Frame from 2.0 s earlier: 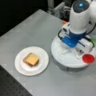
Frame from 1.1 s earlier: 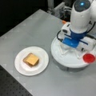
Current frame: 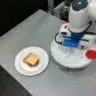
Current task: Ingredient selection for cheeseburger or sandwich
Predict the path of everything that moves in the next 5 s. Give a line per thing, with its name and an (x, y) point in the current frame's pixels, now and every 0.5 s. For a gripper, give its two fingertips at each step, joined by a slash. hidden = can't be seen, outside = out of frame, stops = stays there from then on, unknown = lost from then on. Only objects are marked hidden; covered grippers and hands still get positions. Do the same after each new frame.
red tomato slice: (91, 54) (92, 52) (93, 51) (93, 50) (93, 49) (93, 47) stops
gripper: (69, 45)/(82, 48) (67, 46)/(80, 47) (66, 47)/(79, 47) (66, 47)/(80, 47) (67, 47)/(80, 45) (66, 48)/(79, 46) (66, 49)/(78, 47) stops

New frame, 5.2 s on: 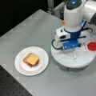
red tomato slice: (93, 47) (93, 47) (93, 47) (93, 47) (93, 47) (93, 47) (93, 46) (92, 43) stops
plain brown bread slice: (63, 34) (63, 34) (63, 34) (63, 34) (63, 34) (63, 34) (62, 34) (60, 35) stops
gripper: (66, 49)/(78, 47) (66, 49)/(78, 47) (66, 49)/(78, 47) (66, 49)/(78, 47) (66, 49)/(78, 47) (66, 49)/(78, 47) (66, 49)/(78, 47) (67, 49)/(79, 44) (68, 48)/(79, 43) (68, 43)/(80, 39) (68, 40)/(81, 36)

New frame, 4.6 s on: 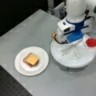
gripper: (68, 42)/(81, 38) (68, 39)/(81, 36) (63, 35)/(77, 33) (62, 31)/(75, 31) (58, 26)/(70, 26) (53, 22)/(64, 22) (52, 22)/(61, 22) (52, 24)/(60, 23) (53, 26)/(59, 25) (52, 30)/(58, 29) (52, 33)/(58, 32)

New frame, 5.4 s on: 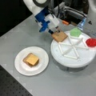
gripper: (53, 34)/(59, 33) (55, 35)/(60, 33) (56, 35)/(61, 33) (56, 36)/(61, 33) (57, 36)/(61, 33) (57, 37)/(61, 34) (57, 36)/(60, 32) (57, 35)/(60, 32) (57, 35)/(60, 32) (58, 34)/(58, 33) (57, 33)/(57, 33)

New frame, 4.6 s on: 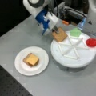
plain brown bread slice: (60, 35) (58, 34) (54, 33) (49, 34) (40, 40) (35, 45) (32, 49) (29, 53) (29, 55) (29, 55) (29, 55)
gripper: (58, 34)/(58, 33) (56, 33)/(57, 32) (52, 28)/(52, 28) (48, 32)/(48, 32) (39, 38)/(39, 38) (32, 43)/(33, 43) (29, 49)/(30, 49) (27, 51)/(28, 51) (27, 53)/(27, 53) (28, 54)/(28, 54) (28, 54)/(28, 54)

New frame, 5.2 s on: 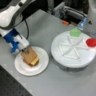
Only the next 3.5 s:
plain brown bread slice: (29, 55) (30, 56) (30, 57) stops
gripper: (28, 54)/(28, 54) (28, 54)/(28, 54) (27, 54)/(30, 54) (26, 54)/(30, 53) (23, 52)/(28, 51) (20, 47)/(26, 48) (19, 45)/(26, 47) (27, 41)/(36, 45)

